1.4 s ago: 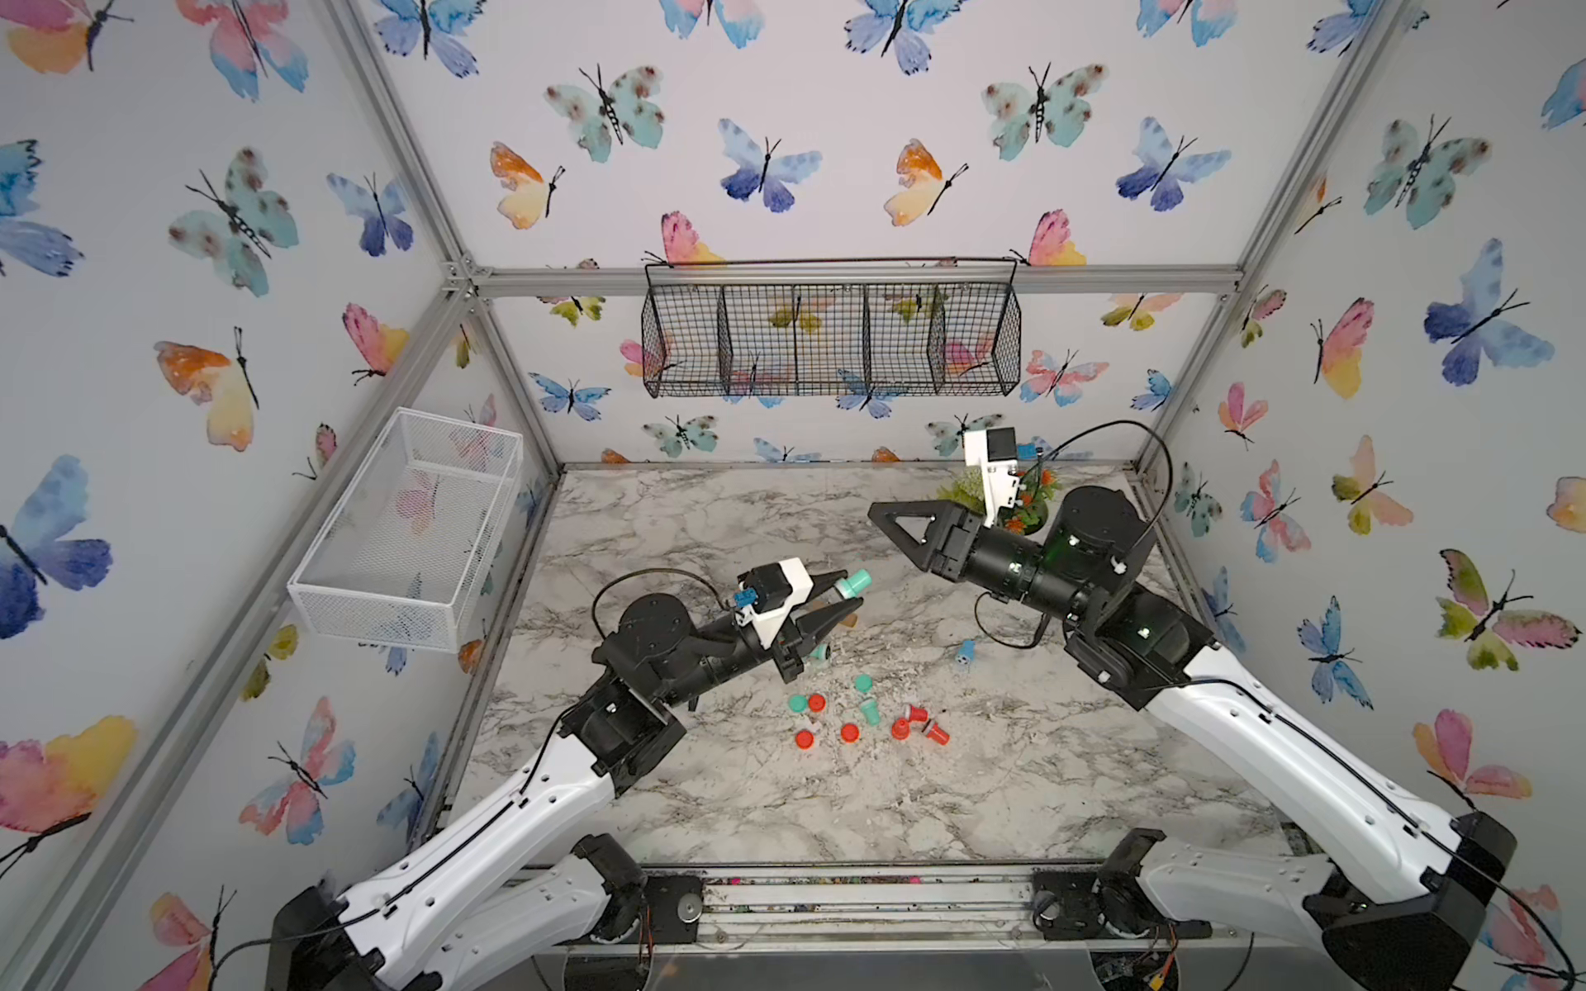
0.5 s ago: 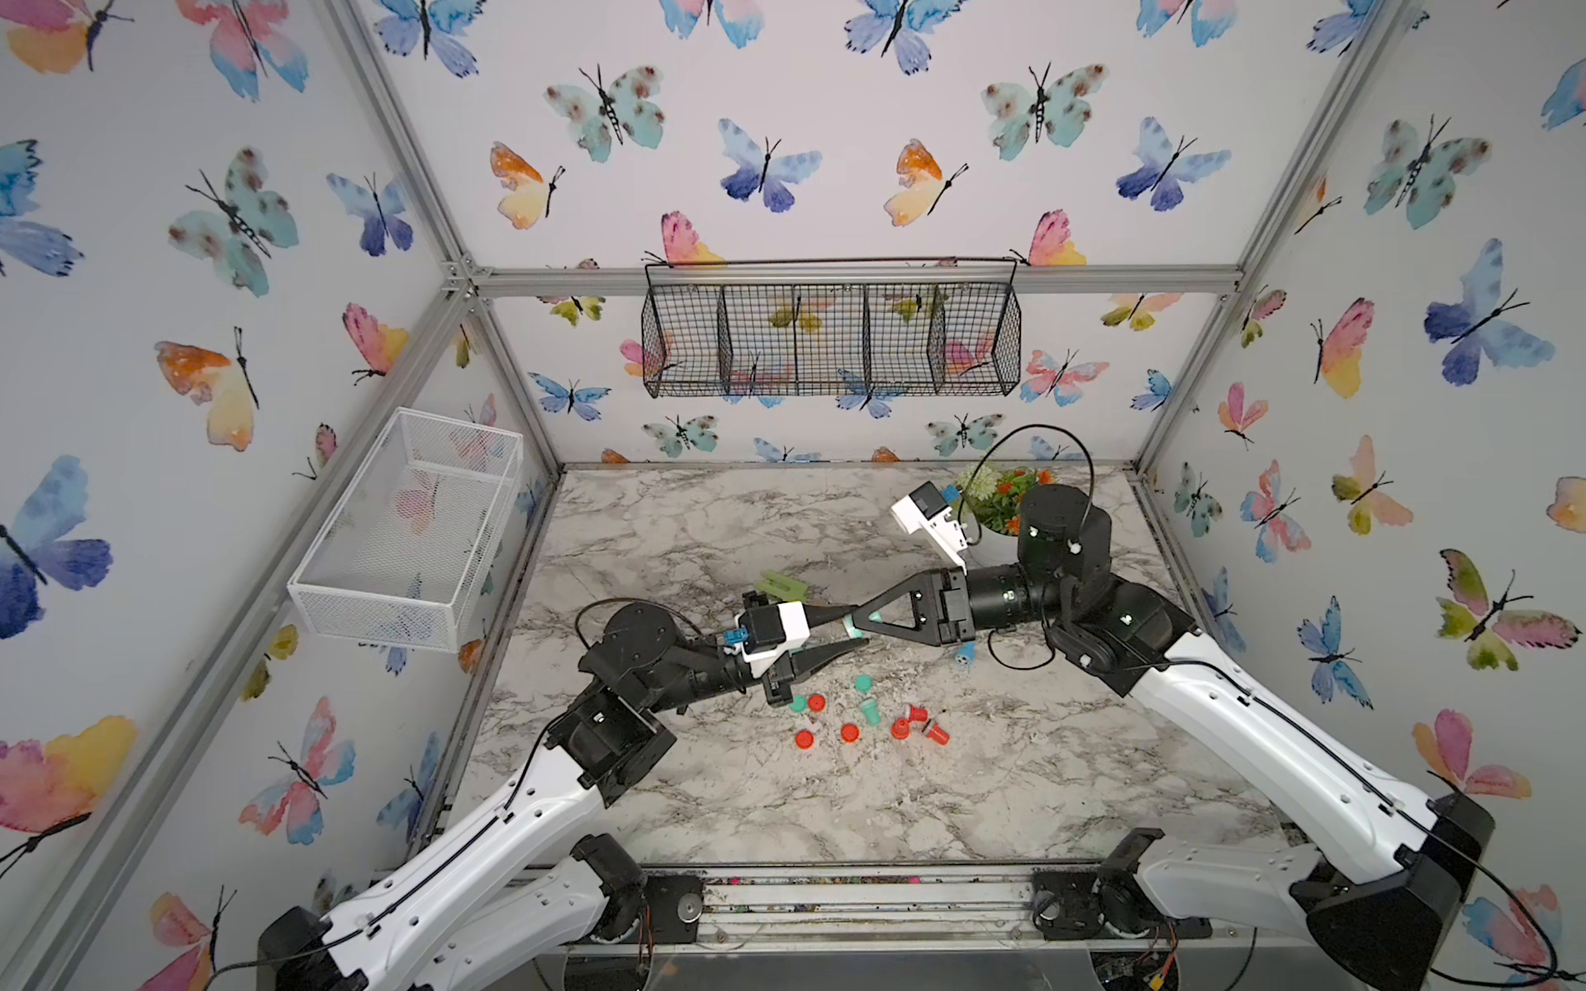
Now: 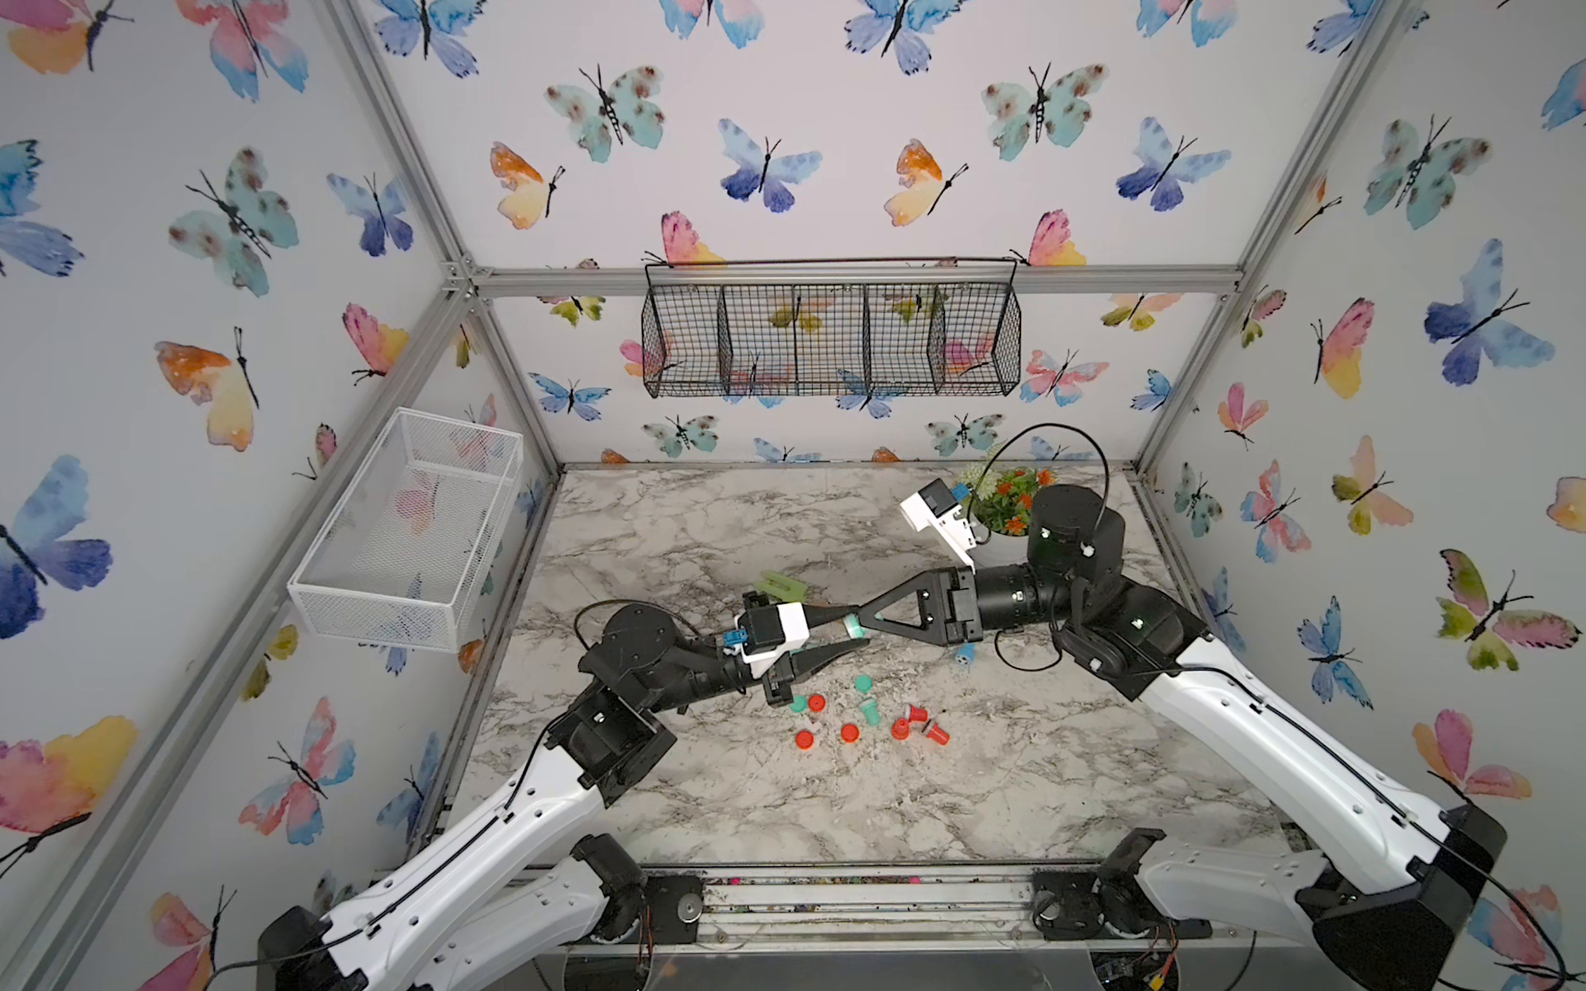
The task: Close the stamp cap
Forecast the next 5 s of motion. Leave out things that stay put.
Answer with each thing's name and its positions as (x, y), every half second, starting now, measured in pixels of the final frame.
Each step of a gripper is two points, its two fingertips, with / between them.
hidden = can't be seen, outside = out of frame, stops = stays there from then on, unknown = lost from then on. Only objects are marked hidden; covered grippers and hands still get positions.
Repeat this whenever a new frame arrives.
robot's left gripper: (858, 610)/(866, 634) (860, 610)/(867, 634) (854, 593)/(870, 641) (772, 548)/(811, 599) (671, 543)/(713, 551) (652, 553)/(697, 554) stops
robot's right gripper: (867, 624)/(865, 621) (868, 631)/(866, 629) (867, 626)/(866, 625) (864, 589)/(868, 589) (808, 655)/(818, 653) (792, 677)/(801, 673) (794, 698)/(803, 694) stops

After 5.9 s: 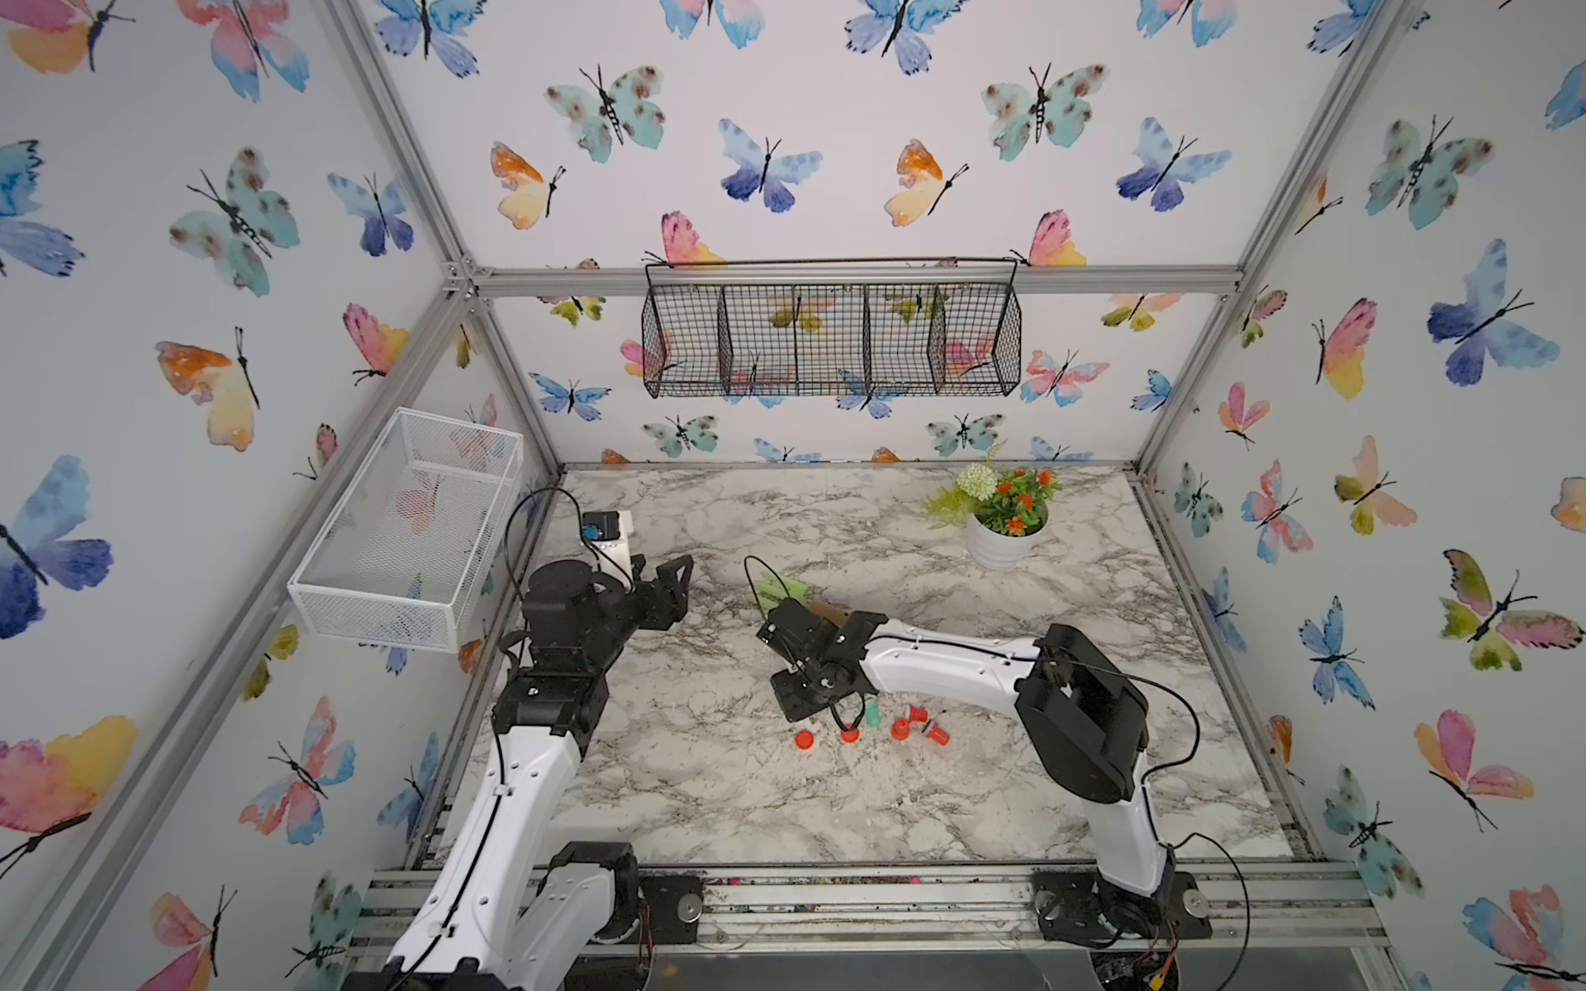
robot's right gripper: (786, 697)/(795, 693) (788, 701)/(797, 696) (788, 700)/(797, 696) (789, 700)/(798, 695) (791, 705)/(799, 699) (781, 702)/(790, 696) (768, 669)/(778, 664) (843, 638)/(853, 635) (927, 635)/(937, 634) (923, 634)/(943, 631) (918, 630)/(948, 626)

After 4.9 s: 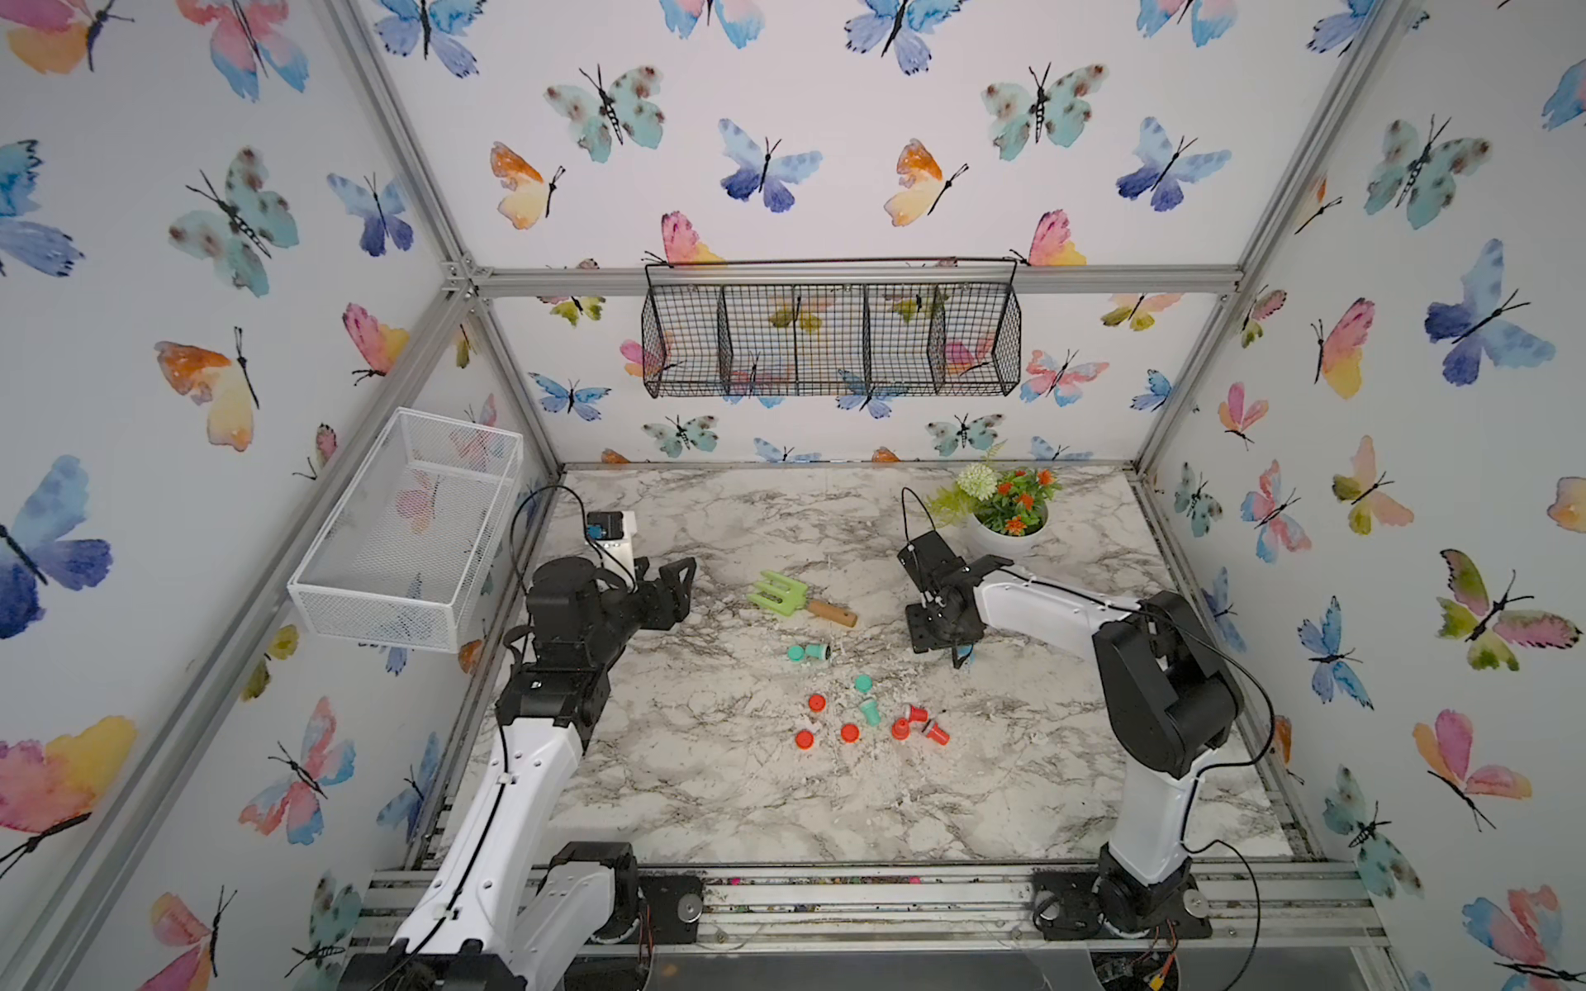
teal stamp: (870, 714) (870, 714) hidden hidden hidden hidden (842, 647) (847, 647) (852, 649) hidden hidden
robot's left gripper: (648, 561)/(692, 562) (648, 562)/(693, 562) (651, 563)/(695, 564) (653, 564)/(697, 564) (652, 564)/(695, 564) (664, 566)/(700, 558) (770, 585)/(803, 585) (823, 614)/(853, 616) (833, 630)/(863, 633) stops
robot's right gripper: (918, 632)/(947, 629) (892, 628)/(918, 623) (860, 717)/(879, 711) (860, 722)/(875, 717) (864, 718)/(875, 716) (855, 685)/(864, 680) (839, 656)/(847, 648) stops

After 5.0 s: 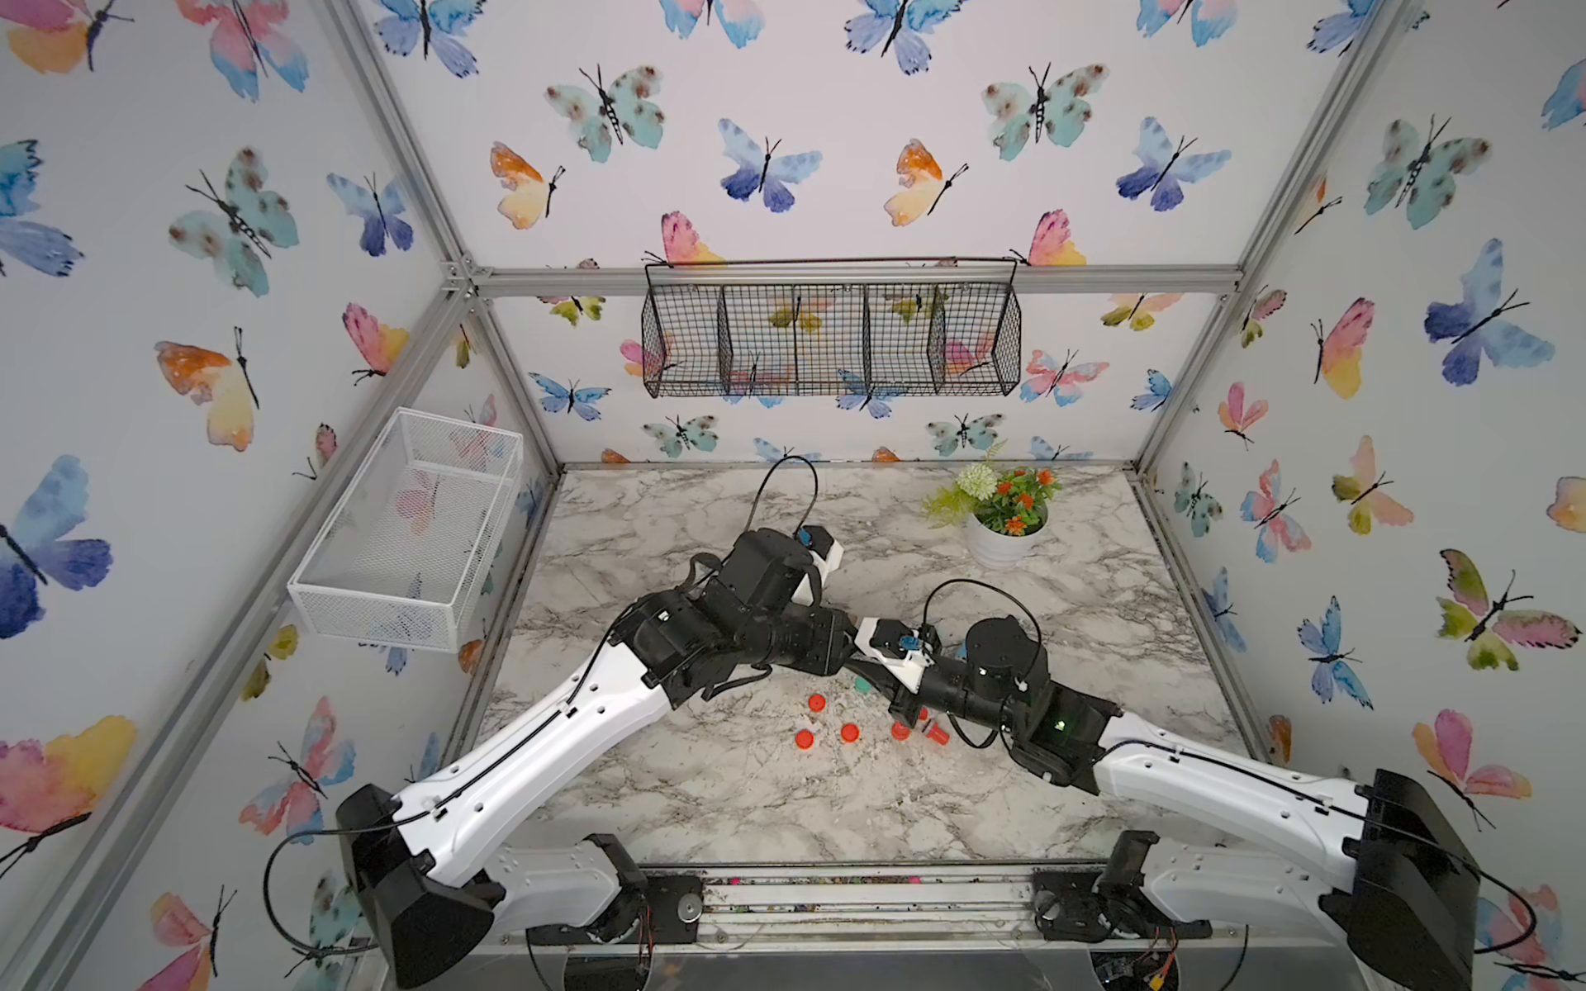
teal stamp: hidden hidden hidden hidden (893, 609) (898, 608) (895, 601) (872, 602) (839, 613) hidden hidden
robot's left gripper: (839, 638)/(862, 643) (834, 642)/(859, 648) (837, 637)/(855, 642) (863, 592)/(876, 601) (887, 598)/(889, 614) (895, 597)/(897, 611) (894, 594)/(897, 607) (822, 554)/(858, 577) (728, 578)/(777, 583) (677, 608)/(724, 606) (683, 607)/(728, 606)
robot's right gripper: (844, 659)/(849, 647) (843, 658)/(848, 646) (841, 654)/(847, 640) (885, 625)/(902, 589) (919, 638)/(937, 585) (907, 630)/(919, 596) (908, 624)/(914, 604) (872, 608)/(877, 592) (829, 612)/(836, 602) (833, 646)/(841, 640) (848, 666)/(857, 662)

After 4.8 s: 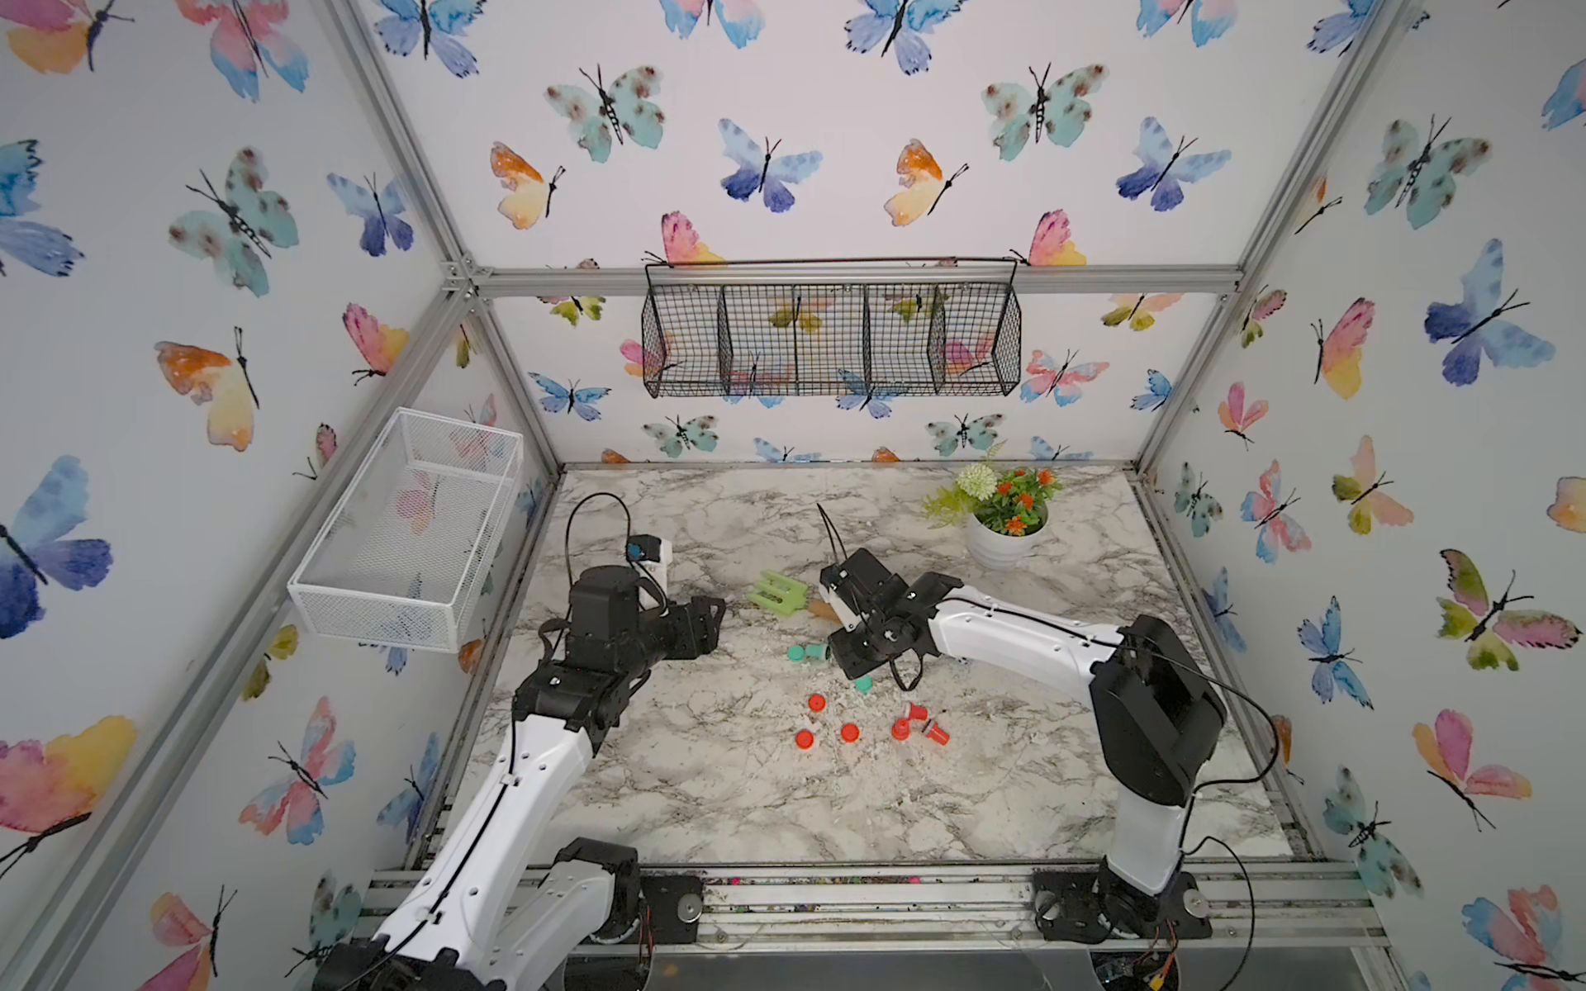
robot's right gripper: (839, 654)/(848, 649) (854, 670)/(863, 667) (856, 675)/(865, 671) (859, 678)/(868, 674) (864, 683)/(872, 679) (877, 688)/(885, 683) (880, 687)/(889, 681) (879, 684)/(887, 679) (883, 694)/(892, 689) (882, 693)/(891, 687) (883, 636)/(891, 632)

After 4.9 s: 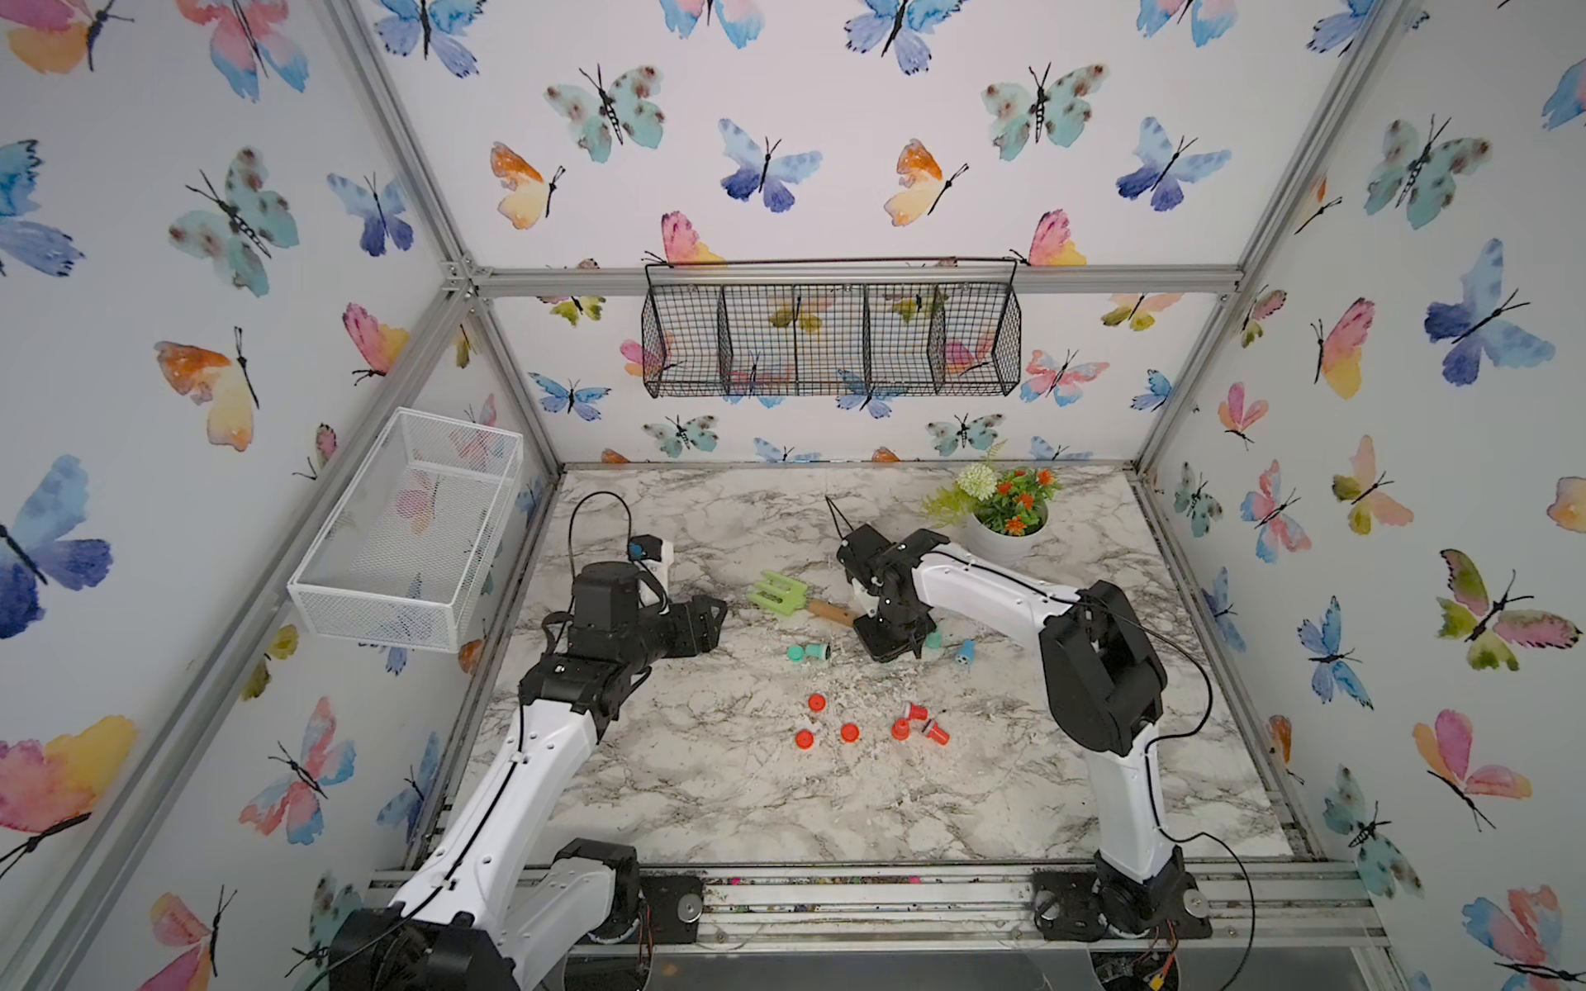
teal stamp: (818, 652) (818, 652) (818, 652) (818, 652) (818, 652) (818, 652) hidden hidden hidden (850, 681) (849, 681)
robot's right gripper: (881, 651)/(890, 647) (891, 620)/(899, 616) (882, 624)/(908, 612) (854, 593)/(881, 581) (791, 632)/(810, 617) (794, 645)/(810, 632) (801, 651)/(816, 638) (808, 655)/(822, 644) (841, 685)/(853, 676) stops

